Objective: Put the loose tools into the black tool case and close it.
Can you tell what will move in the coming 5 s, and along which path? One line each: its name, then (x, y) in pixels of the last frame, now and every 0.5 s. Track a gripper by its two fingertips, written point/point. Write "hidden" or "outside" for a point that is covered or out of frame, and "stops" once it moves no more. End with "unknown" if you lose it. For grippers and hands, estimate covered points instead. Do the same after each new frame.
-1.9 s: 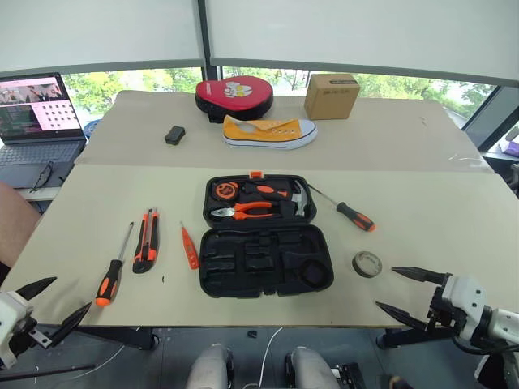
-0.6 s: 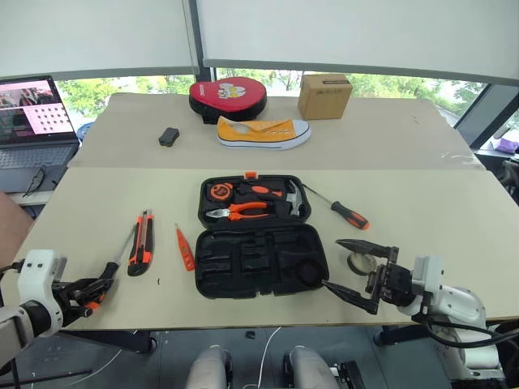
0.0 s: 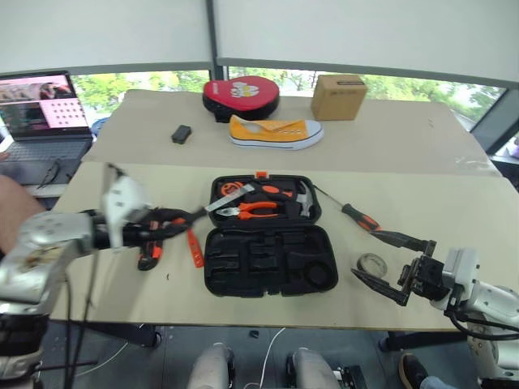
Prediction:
black and orange screwdriver: (195, 216) (238, 233) (246, 235) (250, 237) (244, 236) stops
black and orange screwdriver: (353, 213) (350, 212) (350, 212) (352, 213) (343, 209) (346, 210) (354, 204) (322, 220) (290, 236) (281, 241) (281, 242)
left gripper: (187, 212)/(188, 224) (239, 231)/(241, 236) (250, 232)/(252, 237) (259, 233)/(259, 237) (198, 218)/(212, 249) (208, 226)/(220, 262) (212, 227)/(225, 263) (195, 234)/(210, 269) (178, 240)/(195, 274) (176, 240)/(194, 274) (177, 244)/(195, 277)
right gripper: (370, 232)/(350, 269) (370, 233)/(350, 270) (364, 237)/(343, 274) (358, 240)/(338, 276) (422, 245)/(392, 264) (374, 200)/(357, 222) (370, 207)/(360, 216) (337, 217)/(332, 228) (305, 227)/(303, 240) (292, 222)/(294, 242) (277, 233)/(277, 241)

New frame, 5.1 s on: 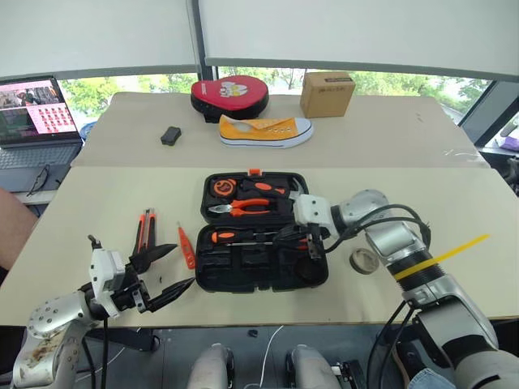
orange voltage tester pen: (187, 247) (186, 248) (189, 246) (190, 246) (191, 246) (183, 243) (151, 223) (221, 247) (233, 251) stops
left gripper: (178, 245)/(195, 278) (97, 258)/(127, 275) (80, 260)/(114, 267) (125, 251)/(147, 258) (170, 243)/(180, 248) (186, 233)/(189, 238) (152, 213)/(156, 218) (228, 239)/(227, 250) (237, 245)/(237, 254) (245, 234)/(246, 248) (254, 219)/(255, 240)
right gripper: (273, 236)/(273, 241) (303, 224)/(306, 241) (347, 218)/(340, 256) (343, 211)/(335, 250) (339, 203)/(330, 244) (334, 198)/(326, 240) (332, 200)/(324, 242) (345, 209)/(333, 251) (349, 213)/(335, 254) stops

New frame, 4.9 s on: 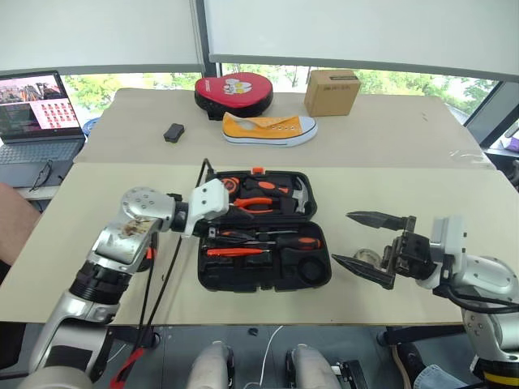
orange and black utility knife: (147, 241) (148, 241) (148, 241) (148, 241) (146, 242) (152, 239) (150, 238) (183, 232) (241, 259) (252, 269) (254, 271)
left gripper: (255, 216)/(256, 239) (251, 229)/(252, 243) (248, 242)/(248, 248) (243, 244)/(241, 249) (132, 239)/(159, 257) (99, 240)/(133, 246) (130, 236)/(150, 238) (181, 226)/(189, 241) (238, 248)/(238, 270) (248, 256)/(246, 280) (268, 249)/(261, 284)
right gripper: (345, 214)/(331, 254) (345, 215)/(330, 255) (345, 216)/(330, 256) (345, 216)/(329, 255) (354, 227)/(342, 266) (346, 226)/(336, 265) (340, 220)/(327, 260) (348, 223)/(334, 263) (358, 235)/(344, 275) (361, 234)/(344, 275) (362, 231)/(343, 270)

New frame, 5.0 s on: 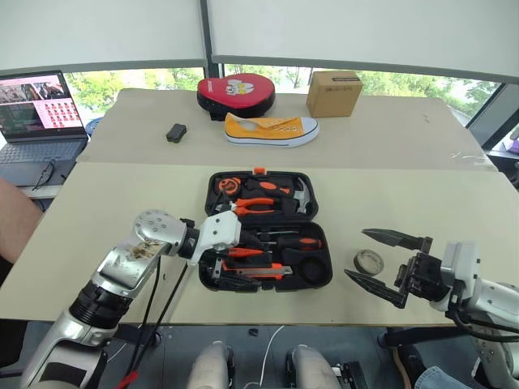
black and orange screwdriver: (250, 234) (252, 234) (250, 235) (248, 236) (248, 236) (248, 236) (249, 236) (250, 236) (247, 236) (251, 242) (247, 246)
black and orange screwdriver: (285, 242) (286, 242) (284, 243) (282, 243) (283, 243) (282, 243) (284, 243) (285, 243) (282, 242) (287, 253) (285, 260)
orange voltage tester pen: (237, 252) (239, 251) (237, 252) (235, 253) (235, 254) (235, 254) (236, 253) (237, 253) (234, 254) (236, 259) (231, 263)
orange and black utility knife: (254, 271) (255, 273) (254, 273) (253, 274) (254, 274) (254, 275) (255, 275) (255, 275) (254, 275) (252, 283) (247, 288)
roll of black tape: (368, 263) (371, 263) (368, 263) (366, 262) (367, 259) (343, 256) (320, 263) (315, 269) (312, 269) (313, 283) (309, 293)
black tool case: (264, 233) (267, 233) (265, 233) (262, 234) (263, 234) (263, 234) (264, 234) (264, 234) (262, 234) (265, 241) (262, 246)
left gripper: (268, 249)/(261, 284) (262, 268)/(261, 273) (237, 259)/(238, 281) (211, 251)/(214, 289) (221, 254)/(222, 299) (233, 259)/(233, 307) (235, 260)/(234, 307) (218, 243)/(225, 276) (209, 227)/(212, 236) (206, 225)/(210, 231) (186, 222)/(198, 232)
right gripper: (362, 231)/(343, 270) (358, 231)/(341, 270) (377, 246)/(360, 283) (395, 261)/(380, 296) (381, 262)/(370, 283) (344, 260)/(334, 272) (322, 267)/(316, 279) (316, 249)/(320, 276) (311, 222)/(314, 231) (322, 227)/(320, 232) (338, 216)/(331, 225)

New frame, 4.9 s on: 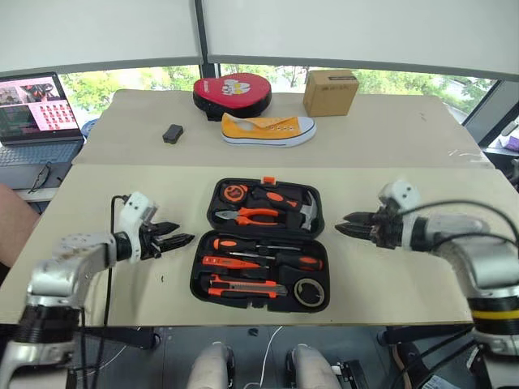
black tool case: (262, 246) (262, 246) (262, 242) (263, 238) (264, 239) (265, 257) (265, 270) (261, 256) (261, 242) stops
left gripper: (180, 225)/(195, 236) (211, 209)/(211, 215) (212, 206)/(212, 211) (213, 202)/(213, 208) (205, 210)/(205, 216) (197, 229)/(198, 234) (199, 235)/(200, 239) (202, 238)/(202, 243) (227, 222)/(227, 226) (267, 222)/(268, 226) (282, 229)/(282, 233)
right gripper: (343, 217)/(334, 227) (317, 213)/(317, 218) (317, 211)/(317, 216) (316, 210)/(316, 214) (326, 214)/(324, 219) (329, 244)/(325, 249) (321, 293)/(319, 297) (309, 275)/(308, 278) (310, 259)/(310, 262) (308, 271)/(308, 274) (296, 271)/(296, 274)

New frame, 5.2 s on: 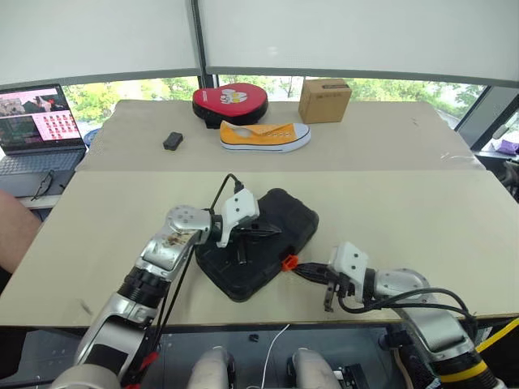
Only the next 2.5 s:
black tool case: (257, 245) (253, 244) (249, 243) (242, 241) (239, 244) (236, 244)
left gripper: (281, 229)/(281, 233) (278, 228)/(278, 232) (274, 228)/(274, 232) (268, 228)/(268, 232) (250, 231)/(250, 235) (244, 231)/(244, 235)
right gripper: (292, 267)/(292, 271) (286, 266)/(286, 270) (282, 262)/(282, 265) (277, 253)/(277, 256) (280, 259)/(280, 261) (272, 258)/(272, 261)

